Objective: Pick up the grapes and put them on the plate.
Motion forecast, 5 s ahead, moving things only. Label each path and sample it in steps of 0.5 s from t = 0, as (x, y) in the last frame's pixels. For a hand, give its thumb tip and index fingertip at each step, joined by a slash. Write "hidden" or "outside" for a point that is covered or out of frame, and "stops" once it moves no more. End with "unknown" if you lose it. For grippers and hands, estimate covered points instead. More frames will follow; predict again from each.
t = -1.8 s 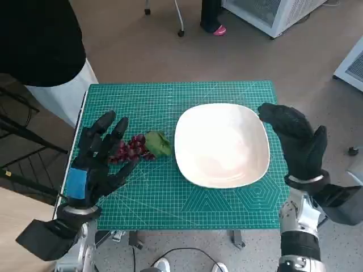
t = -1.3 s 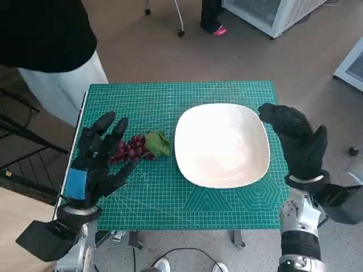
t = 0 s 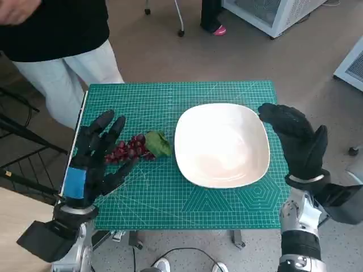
left black-gloved robot hand: (137, 159)/(123, 117) (139, 160)/(129, 110) (141, 160)/(135, 106) (143, 160)/(138, 110) (145, 159)/(141, 114) (146, 159)/(143, 119) (145, 160)/(141, 123) (144, 160)/(138, 127) (145, 159)/(140, 128) (146, 157)/(143, 126) (147, 156)/(145, 123)
human hand with ring on the left: outside outside (19, 3)/(18, 12) outside outside outside outside outside (2, 29)/(1, 39) (3, 30)/(2, 40) (4, 31)/(4, 41)
human hand on the right: (2, 7)/(2, 20) (10, 4)/(12, 14) (16, 2)/(19, 11) (10, 5)/(13, 16) (5, 9)/(6, 20) (0, 14)/(1, 27) (0, 15)/(1, 29) (0, 17)/(1, 31) (0, 18)/(2, 33) (0, 18)/(4, 33) (1, 17)/(6, 35)

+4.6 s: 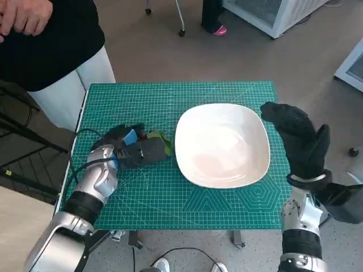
red grape bunch with green leaf: (142, 147) (143, 146) (143, 145) (143, 144) (143, 143) (143, 143) (142, 144) (135, 146) (127, 135) (123, 132) (123, 132)
left black-gloved robot hand: (146, 157)/(143, 125) (147, 155)/(146, 123) (147, 153)/(147, 124) (147, 150)/(149, 126) (146, 149)/(149, 126) (146, 148)/(149, 126) (145, 148)/(147, 125) (140, 148)/(141, 126) (131, 138)/(133, 114) (128, 136)/(131, 110) (128, 135)/(130, 110)
right black-gloved robot hand: (326, 126)/(263, 107) (327, 126)/(263, 107) (327, 126)/(264, 107) (328, 126)/(264, 107) (328, 126)/(264, 107) (328, 126)/(264, 107) (328, 127)/(264, 107) (326, 126)/(262, 107) (321, 125)/(258, 107) (319, 125)/(256, 107) (318, 124)/(256, 106)
human hand with ring on the left: (3, 31)/(2, 40) (4, 31)/(5, 41) (4, 29)/(7, 37) (5, 23)/(11, 32) (5, 20)/(15, 31) (5, 21)/(15, 33) (4, 25)/(13, 36) (3, 29)/(11, 40) (4, 34)/(16, 53) (8, 41)/(20, 61) (11, 54)/(21, 74)

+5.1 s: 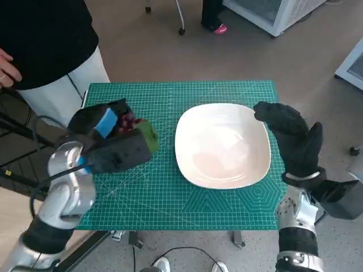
red grape bunch with green leaf: (124, 132) (154, 128) (188, 120) (210, 122) (213, 127) (216, 133) (217, 138) (217, 143) (218, 146) stops
left black-gloved robot hand: (128, 135)/(130, 110) (159, 130)/(161, 107) (195, 123)/(200, 99) (217, 124)/(222, 101) (220, 127)/(225, 105) (223, 130)/(228, 109) (223, 134)/(230, 103) (223, 137)/(232, 97) (211, 141)/(220, 95) (184, 144)/(186, 98) (157, 147)/(152, 102)
right black-gloved robot hand: (319, 124)/(256, 106) (320, 124)/(257, 106) (329, 125)/(265, 105) (332, 128)/(268, 105) (331, 128)/(267, 105) (330, 129)/(266, 106) (329, 129)/(266, 106) (328, 129)/(265, 107) (326, 129)/(264, 107) (324, 128)/(262, 107) (322, 128)/(260, 107)
human hand with ring on the left: (11, 58)/(20, 79) (10, 75)/(15, 95) (1, 84)/(3, 92) (4, 52)/(12, 70) (9, 54)/(15, 72) (14, 56)/(19, 74) (10, 57)/(15, 75) (6, 57)/(11, 76) (5, 58)/(9, 76) (6, 58)/(11, 76) (8, 59)/(12, 76)

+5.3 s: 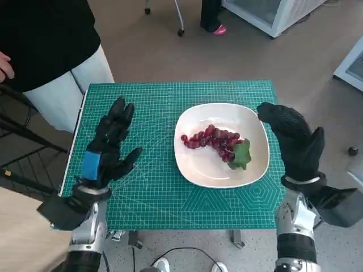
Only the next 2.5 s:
left black-gloved robot hand: (141, 149)/(132, 105) (139, 151)/(130, 108) (138, 154)/(128, 112) (139, 154)/(128, 114) (141, 154)/(131, 115) (140, 156)/(131, 118)

